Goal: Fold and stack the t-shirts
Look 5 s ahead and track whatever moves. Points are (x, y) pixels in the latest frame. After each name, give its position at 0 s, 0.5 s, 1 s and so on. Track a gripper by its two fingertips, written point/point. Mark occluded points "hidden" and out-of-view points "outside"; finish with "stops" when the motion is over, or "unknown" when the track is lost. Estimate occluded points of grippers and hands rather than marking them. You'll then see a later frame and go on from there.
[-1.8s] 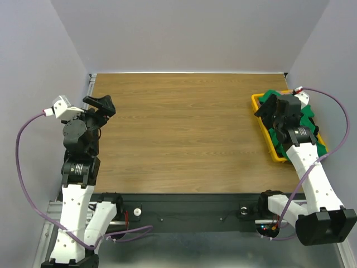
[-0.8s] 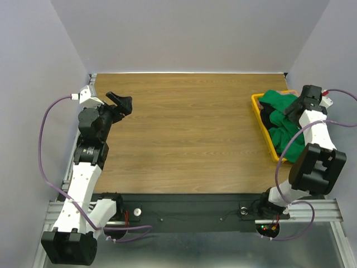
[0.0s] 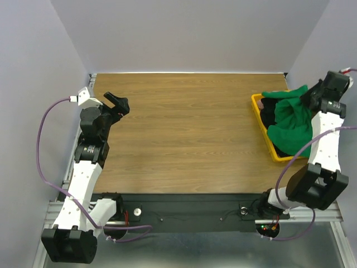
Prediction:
green t-shirt: (292, 121) (252, 126) (211, 132) (187, 136) (187, 136) (187, 135) (184, 135) (180, 142) (168, 133) (159, 126) (160, 126)
robot's left gripper: (110, 108)/(126, 99) (110, 108)/(125, 98) (99, 122)/(111, 106) (125, 135)/(138, 123) (139, 138)/(154, 129) (150, 132)/(161, 126) (160, 127)/(160, 127) (141, 110)/(141, 110) (114, 94)/(114, 94) (76, 86)/(76, 85) (60, 77)/(60, 77)
robot's right gripper: (302, 96)/(302, 96) (231, 40)/(231, 40) (205, 99)/(220, 100) (207, 120)/(226, 121) (188, 152)/(206, 150) (195, 151)/(202, 151) (199, 143)/(200, 143) (214, 141)/(214, 141) (223, 108)/(223, 108) (235, 82)/(235, 82) (235, 87)/(235, 87)

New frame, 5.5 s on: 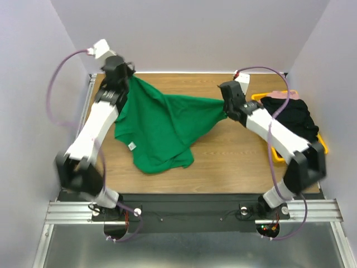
green t-shirt: (162, 125) (170, 125) (170, 125) (171, 124) (172, 123) (172, 123) (172, 123) (172, 123) (172, 122) (176, 118) (181, 112)
robot's left gripper: (123, 64)/(124, 63) (132, 86)/(148, 78) (126, 126)/(141, 115) (135, 132)/(149, 123) (133, 131)/(148, 123) (128, 132)/(143, 123) (127, 132)/(142, 123) (127, 132)/(141, 123) (126, 127)/(140, 118) (126, 108)/(140, 100) (128, 94)/(142, 87)
robot's right gripper: (231, 105)/(232, 105) (218, 106)/(236, 109) (182, 138)/(197, 132) (188, 133)/(194, 131) (187, 129)/(195, 127) (186, 129)/(196, 125) (184, 127)/(194, 122) (186, 124)/(190, 123) (192, 115)/(193, 115) (216, 73)/(216, 73) (225, 67)/(239, 62)

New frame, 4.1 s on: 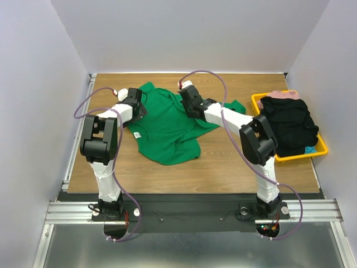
green t-shirt: (172, 122) (177, 117) (182, 112) (186, 107) (181, 111) (177, 114) (174, 117) stops
robot's left gripper: (127, 123)/(141, 115) (126, 103)/(140, 96) (127, 94)/(142, 88) (156, 109)/(174, 105) (176, 138)/(193, 137) (143, 143)/(159, 136) (132, 147)/(148, 138) (134, 150)/(149, 141) (131, 148)/(146, 139) (128, 150)/(143, 139) (135, 165)/(150, 155)
robot's right gripper: (193, 110)/(194, 110) (223, 68)/(224, 68) (223, 69)/(238, 64) (212, 83)/(229, 84) (204, 114)/(218, 116) (185, 139)/(201, 139) (194, 135)/(211, 135) (211, 146)/(229, 144) (241, 141)/(259, 145) (231, 138)/(249, 144) (228, 148)/(246, 153)

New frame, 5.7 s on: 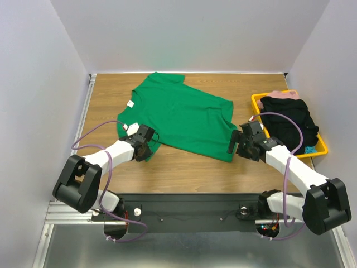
green t-shirt: (175, 117) (175, 117) (175, 117) (172, 117) (158, 122) (149, 136) (176, 151) (179, 154) stops
robot's left gripper: (146, 157)/(146, 157) (143, 149)/(143, 149) (130, 141)/(130, 141) (121, 128)/(121, 128) (56, 89)/(56, 89) (41, 62)/(41, 62) (124, 88)/(124, 88) (134, 100)/(134, 100) stops
robot's right gripper: (228, 151)/(246, 156) (221, 157)/(236, 161) (223, 157)/(229, 160) (229, 141)/(229, 141) (262, 91)/(262, 91) (267, 83)/(267, 83) (234, 115)/(234, 115) (222, 111)/(235, 116) (223, 124)/(232, 127) (227, 123)/(230, 124) (227, 120)/(230, 121)

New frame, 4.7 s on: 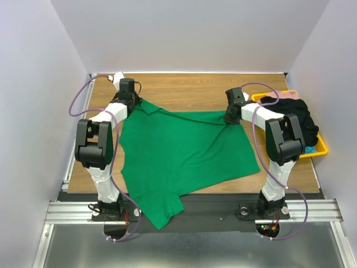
robot's right gripper: (228, 121)/(229, 122) (227, 120)/(232, 121) (228, 112)/(231, 113) (229, 117)/(234, 119) (230, 121)/(233, 122) (232, 120)/(232, 120) (233, 117)/(234, 117) (234, 118)/(236, 118) (234, 119)/(237, 119) (233, 115)/(234, 115) (235, 104)/(235, 104)

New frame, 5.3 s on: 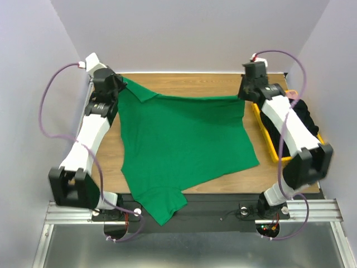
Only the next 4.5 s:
green t-shirt: (180, 144) (162, 121) (170, 127) (182, 137) (180, 136) (179, 132) (178, 133) (179, 136) stops
robot's left gripper: (118, 77)/(118, 77) (72, 74)/(72, 74) (19, 70)/(19, 70) (121, 53)/(121, 53) (137, 69)/(137, 69) (135, 77)/(135, 77) (132, 93)/(132, 93) (131, 110)/(131, 110) (132, 124)/(132, 124) (132, 118)/(132, 118)
robot's right gripper: (244, 93)/(244, 93) (269, 77)/(269, 77) (294, 62)/(294, 62) (240, 91)/(240, 91) (227, 96)/(227, 96) (227, 92)/(227, 92) (232, 91)/(232, 91) (234, 93)/(234, 93) (234, 96)/(234, 96) (234, 99)/(234, 99)

